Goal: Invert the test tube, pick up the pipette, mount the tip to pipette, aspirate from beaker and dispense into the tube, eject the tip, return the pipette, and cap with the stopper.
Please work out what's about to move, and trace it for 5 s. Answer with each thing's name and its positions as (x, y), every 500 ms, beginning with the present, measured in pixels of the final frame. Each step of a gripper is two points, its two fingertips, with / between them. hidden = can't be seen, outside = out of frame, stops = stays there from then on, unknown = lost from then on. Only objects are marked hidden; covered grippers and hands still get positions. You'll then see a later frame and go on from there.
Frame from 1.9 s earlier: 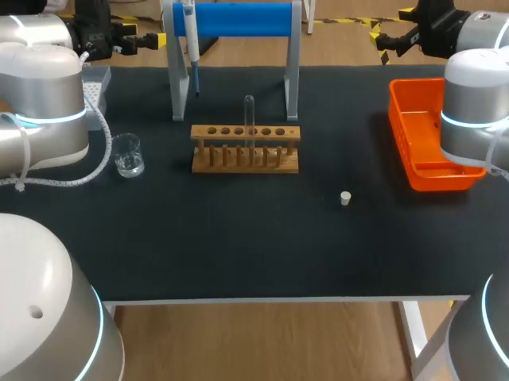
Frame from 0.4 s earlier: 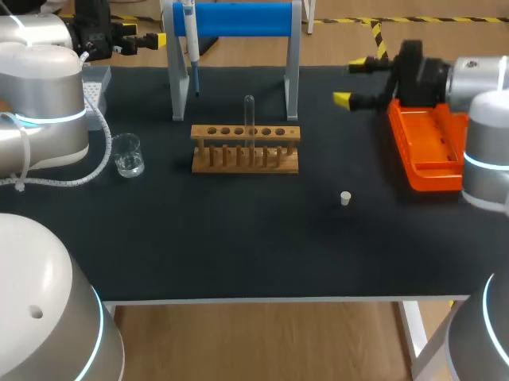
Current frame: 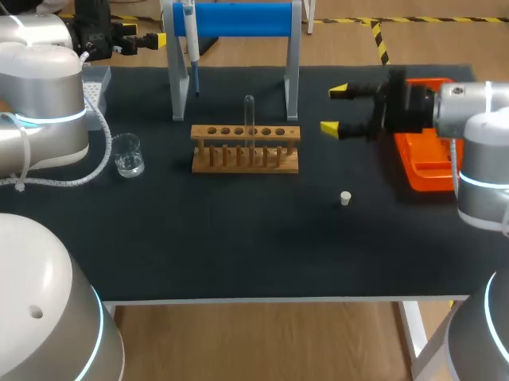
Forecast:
robot's left gripper: (137, 28)/(163, 36) (137, 28)/(163, 36) (149, 46)/(175, 60) (162, 87)/(188, 109) (173, 99)/(198, 124) (182, 109)/(206, 134) stops
robot's right gripper: (318, 125)/(325, 96) (318, 132)/(325, 102) (319, 132)/(325, 102) (319, 132)/(325, 102) (318, 132)/(325, 102) (319, 132)/(325, 102) (319, 132)/(325, 102) (308, 130)/(312, 98) (283, 118)/(282, 89) (262, 118)/(258, 93) (253, 121)/(247, 96)

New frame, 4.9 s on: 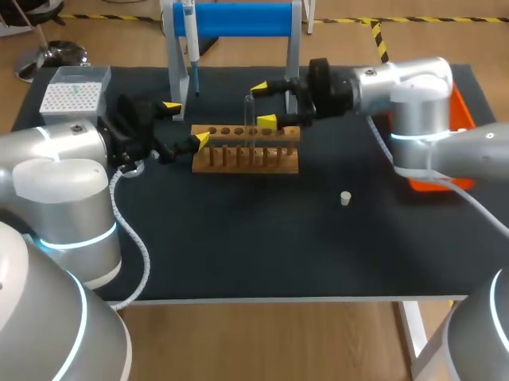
clear glass test tube: (250, 126) (250, 126) (250, 126) (250, 125) (250, 125) (250, 121) (251, 117) (252, 111) (254, 108) (260, 102) (266, 101)
robot's right gripper: (255, 121)/(249, 95) (247, 124)/(239, 98) (241, 122)/(235, 98) (238, 116)/(235, 104) (237, 112)/(235, 106) (237, 105)/(236, 100) (239, 102)/(237, 96) (239, 94)/(238, 88) (241, 90)/(239, 84) (248, 82)/(246, 76) (257, 82)/(255, 75)

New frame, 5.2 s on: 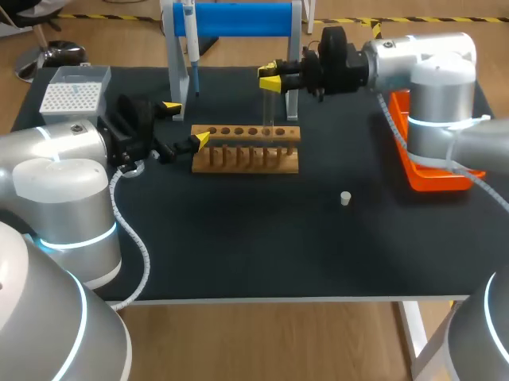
clear glass test tube: (269, 100) (277, 99) (283, 112) (285, 115) (287, 112) (289, 116) stops
robot's left gripper: (183, 109)/(207, 133) (183, 109)/(207, 133) (183, 109)/(207, 133) (183, 109)/(207, 133) (183, 109)/(207, 133) (183, 109)/(207, 133) (189, 105)/(212, 132) (198, 102)/(219, 140) (201, 105)/(220, 146) (215, 107)/(231, 150) (218, 108)/(233, 151)
robot's right gripper: (257, 82)/(255, 75) (264, 68)/(262, 66) (268, 74)/(267, 76) (267, 73)/(266, 80) (268, 74)/(267, 81) (268, 80)/(268, 87) stops

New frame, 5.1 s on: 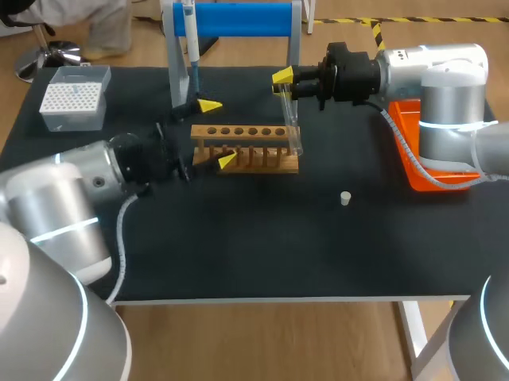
robot's left gripper: (223, 108)/(236, 151) (262, 111)/(262, 151) (265, 108)/(264, 147) (265, 108)/(264, 148) (266, 108)/(265, 147) (281, 111)/(279, 146) (302, 112)/(298, 147) (305, 114)/(301, 143) (306, 126)/(305, 135) (308, 123)/(306, 132) (304, 122)/(303, 130)

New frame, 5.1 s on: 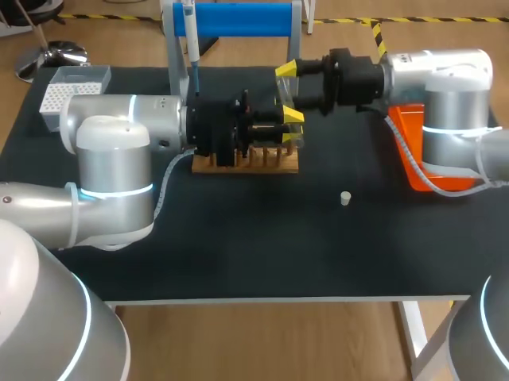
robot's right gripper: (273, 76)/(272, 99) (291, 65)/(288, 94) (311, 101)/(313, 110) (311, 119)/(318, 117) (311, 120)/(318, 117) (314, 140)/(319, 119) (303, 149)/(309, 124) (293, 151)/(303, 126) (288, 161)/(299, 136) stops

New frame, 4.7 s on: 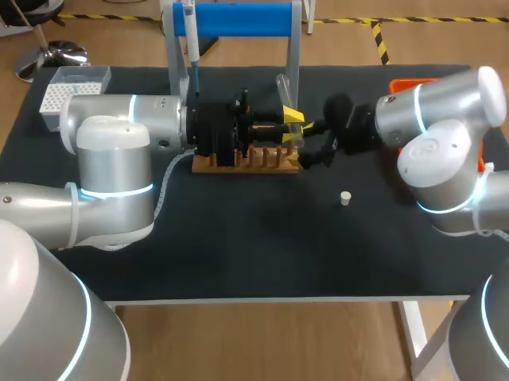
clear glass test tube: (289, 111) (289, 110) (285, 104) (284, 95) (282, 93) (269, 83) (261, 79) (260, 78) (261, 78) (260, 77) (256, 79)
robot's left gripper: (304, 122)/(303, 130) (303, 121)/(302, 129) (292, 105)/(292, 115) (295, 92)/(294, 102) (295, 92)/(295, 103) (282, 69)/(283, 79) (271, 54)/(273, 62) (273, 56)/(275, 63) (272, 55)/(275, 62) (267, 52)/(270, 58) (264, 55)/(266, 60)

